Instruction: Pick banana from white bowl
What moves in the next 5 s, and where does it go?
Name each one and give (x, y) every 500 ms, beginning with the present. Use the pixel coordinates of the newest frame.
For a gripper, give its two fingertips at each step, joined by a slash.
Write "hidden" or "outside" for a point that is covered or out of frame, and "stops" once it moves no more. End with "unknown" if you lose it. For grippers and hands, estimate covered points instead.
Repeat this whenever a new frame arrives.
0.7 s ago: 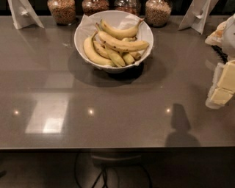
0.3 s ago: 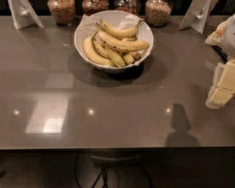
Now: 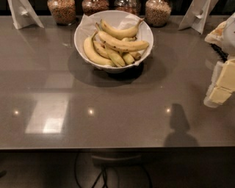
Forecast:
robot gripper: (210, 104)/(207, 40) (181, 90)/(185, 28) (157, 77)/(165, 19) (137, 64)/(147, 12) (116, 49)/(128, 7) (113, 47)/(124, 6) (110, 46)/(120, 5) (111, 48)/(121, 9) (115, 51)/(123, 20) (118, 53)/(124, 30) (117, 52)/(122, 34)

